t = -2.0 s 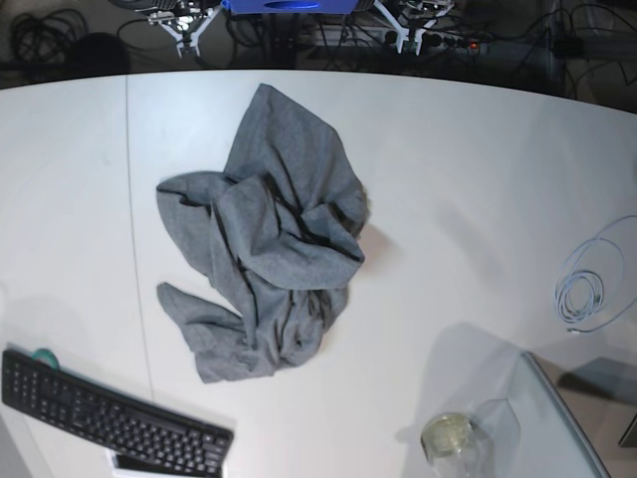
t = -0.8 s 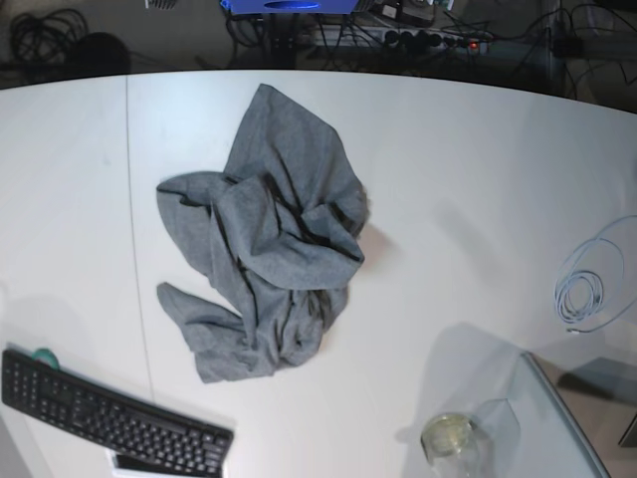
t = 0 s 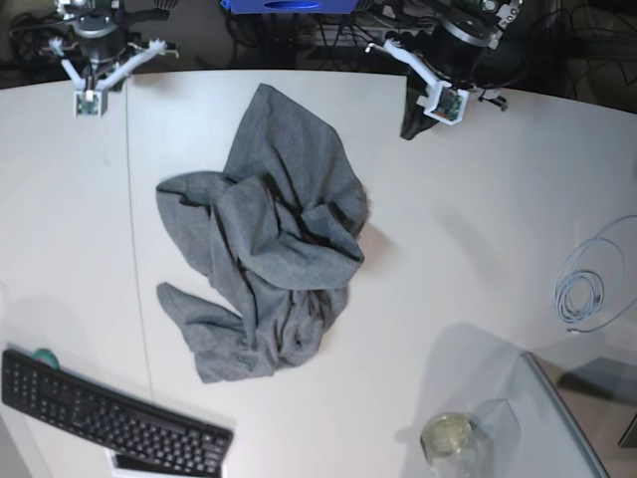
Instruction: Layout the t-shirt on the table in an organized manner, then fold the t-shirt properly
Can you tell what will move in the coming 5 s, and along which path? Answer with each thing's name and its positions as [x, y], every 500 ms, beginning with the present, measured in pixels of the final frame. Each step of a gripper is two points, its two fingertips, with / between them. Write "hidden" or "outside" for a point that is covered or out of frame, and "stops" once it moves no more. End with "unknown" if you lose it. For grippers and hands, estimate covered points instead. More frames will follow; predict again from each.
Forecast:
grey t-shirt: [269, 239] [269, 239] [284, 239] [285, 233] [275, 229] [262, 225] [258, 223] [266, 221] [285, 216] stops
robot's left gripper: [401, 132]/[401, 132] [316, 166]/[316, 166] [364, 168]/[364, 168] [368, 160]/[367, 160] [377, 158]/[377, 157] [424, 168]/[424, 168] [440, 169]/[440, 169] [462, 148]/[462, 148] [496, 203]/[495, 203] [356, 181]/[356, 181] [379, 163]/[379, 163]
robot's right gripper: [113, 93]/[113, 93] [150, 203]/[129, 203] [207, 203]/[175, 207] [187, 201]/[186, 201] [88, 209]/[87, 209] [11, 228]/[10, 227] [7, 227]/[4, 226] [72, 250]/[47, 246] [110, 241]/[84, 240] [118, 259]/[94, 259] [137, 254]/[113, 257]

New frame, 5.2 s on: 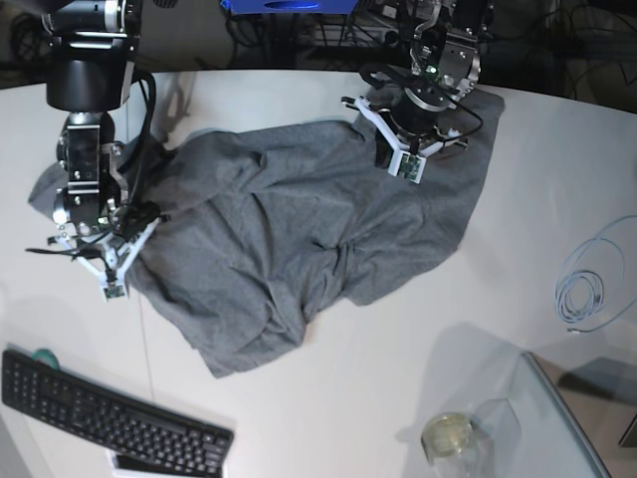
grey t-shirt: [285, 216] [275, 220] [265, 224] [255, 228] [266, 240] [283, 248] [323, 241] [335, 236] [353, 232] [370, 233] [373, 233]
robot's left gripper: [380, 163]/[380, 163] [414, 170]/[413, 170] [455, 176]/[454, 176] [451, 139]/[451, 139] [451, 170]/[450, 170] [490, 231]/[490, 231] [479, 306]/[479, 306] [284, 225]/[284, 225] [356, 177]/[356, 177] [406, 185]/[406, 185] [407, 184]/[407, 184]
robot's right gripper: [129, 250]/[113, 253] [112, 251]/[111, 251] [61, 308]/[59, 308] [31, 336]/[10, 335] [57, 275]/[29, 275] [137, 200]/[134, 201] [278, 156]/[276, 158] [106, 242]/[104, 242] [132, 295]/[128, 296] [213, 319]/[183, 322] [232, 308]/[216, 308]

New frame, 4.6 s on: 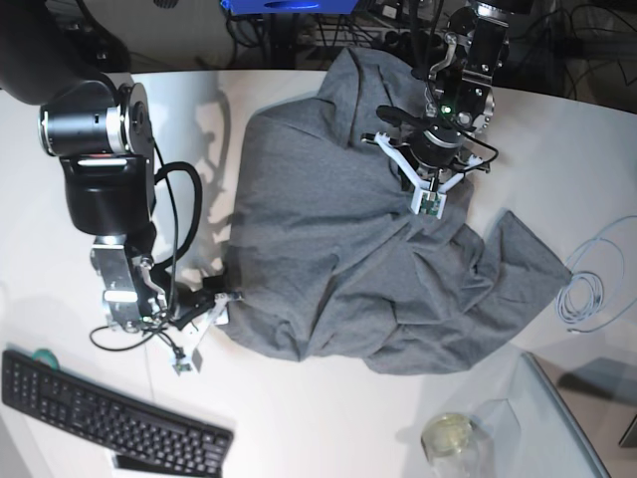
grey t-shirt: [373, 233] [373, 233] [321, 261] [281, 282] [293, 276] [305, 271] [315, 267] [315, 267] [311, 264] [303, 257] [295, 251]
robot's left gripper: [406, 185]/[406, 185] [407, 184]/[407, 184] [410, 252]/[410, 252] [376, 358]/[376, 358] [377, 224]/[377, 224] [459, 214]/[458, 214] [469, 240]/[469, 240] [449, 193]/[449, 193] [464, 188]/[464, 188] [478, 191]/[478, 191] [482, 213]/[482, 213]
robot's right gripper: [221, 314]/[191, 316] [224, 306]/[223, 306] [133, 322]/[132, 322] [109, 230]/[108, 230] [103, 253]/[102, 252] [163, 173]/[162, 173] [216, 158]/[191, 163] [152, 255]/[130, 249] [171, 246]/[169, 245] [103, 241]/[101, 241] [68, 260]/[43, 254]

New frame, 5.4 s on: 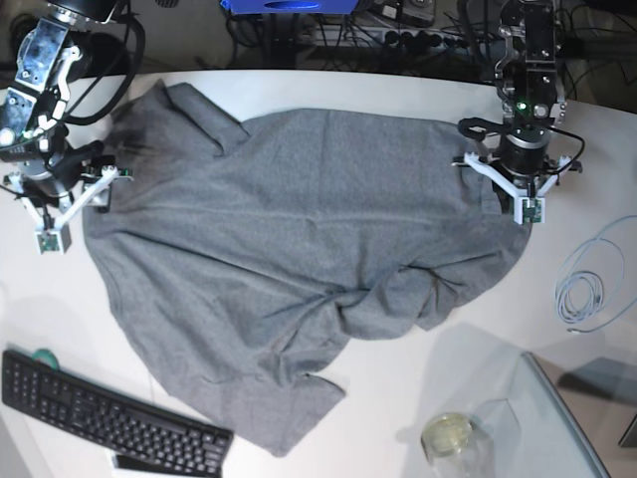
grey t-shirt: [295, 251] [295, 251] [296, 249] [298, 246] [298, 245] [298, 245] [298, 245] [299, 245] [299, 245] [296, 242] [294, 238]
robot's left gripper: [512, 209]/[505, 209] [498, 200]/[486, 200] [535, 169]/[533, 169] [522, 127]/[521, 127] [578, 120]/[533, 134] [594, 119]/[552, 141] [569, 142]/[523, 158] [574, 140]/[525, 150] [577, 148]/[530, 162] stops
robot's right gripper: [103, 214]/[74, 213] [106, 213]/[77, 212] [110, 211]/[81, 210] [121, 186]/[92, 182] [107, 175]/[72, 168] [82, 182]/[81, 182] [116, 282]/[115, 282] [80, 221]/[42, 222] [128, 168]/[94, 167] [124, 128]/[123, 128] [116, 106]/[83, 107]

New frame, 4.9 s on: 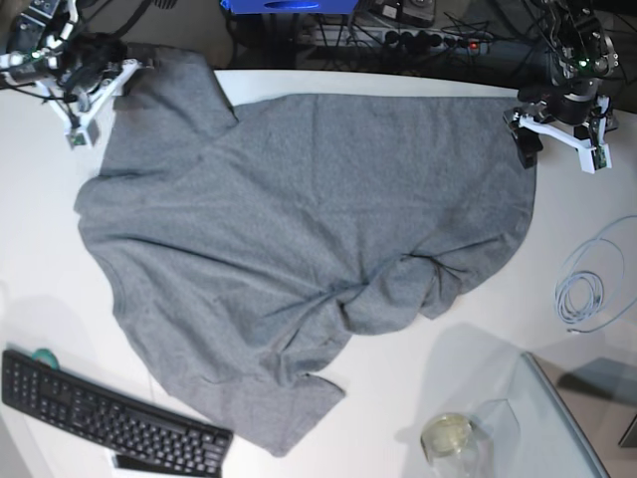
grey t-shirt: [294, 238] [294, 238] [294, 238] [294, 238] [294, 238] [291, 237] [275, 255] [249, 354] [230, 422] [240, 354] [263, 257]
robot's left gripper: [576, 148]/[529, 162] [580, 148]/[533, 162] [589, 120]/[547, 135] [571, 104]/[527, 115] [554, 114]/[512, 125] [513, 122]/[511, 122] [533, 146]/[532, 146] [453, 323]/[452, 322] outside [471, 298]/[470, 297] [463, 189]/[461, 188]
robot's right gripper: [124, 96]/[110, 96] [109, 159]/[75, 153] [134, 156]/[104, 153] [128, 151]/[127, 151] [128, 151]/[127, 151] [125, 146]/[124, 146] [86, 130]/[85, 130] [52, 291]/[51, 291] outside [14, 242]/[13, 242] [71, 151]/[70, 151]

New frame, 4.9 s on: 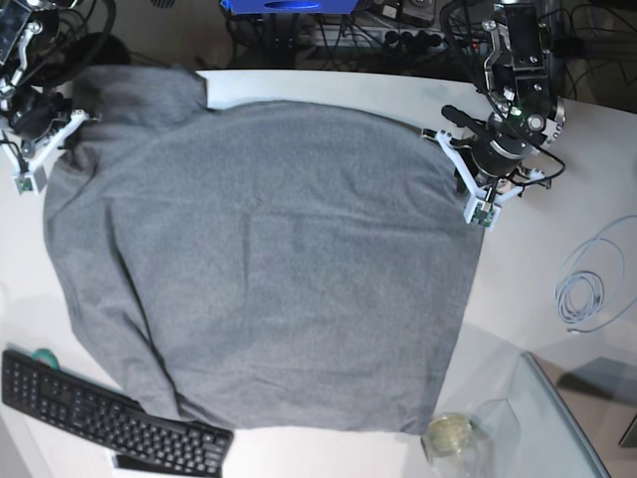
robot's left gripper: [464, 192]/[462, 191] [459, 173]/[458, 172] [471, 152]/[462, 149] [506, 205]/[498, 204] [478, 182]/[478, 182] [487, 184]/[487, 184] [484, 236]/[484, 236] [469, 239]/[469, 239] [498, 281]/[498, 281] [559, 157]/[525, 170] [523, 139]/[485, 151]
robot's right gripper: [71, 150]/[70, 150] [72, 146]/[71, 146] [71, 136]/[45, 128] [54, 270]/[37, 266] [57, 276]/[56, 276] [25, 257]/[24, 257] [38, 306]/[38, 305] [33, 285]/[33, 285] [1, 308]/[1, 308] [33, 195]/[9, 175] [41, 174]/[16, 154]

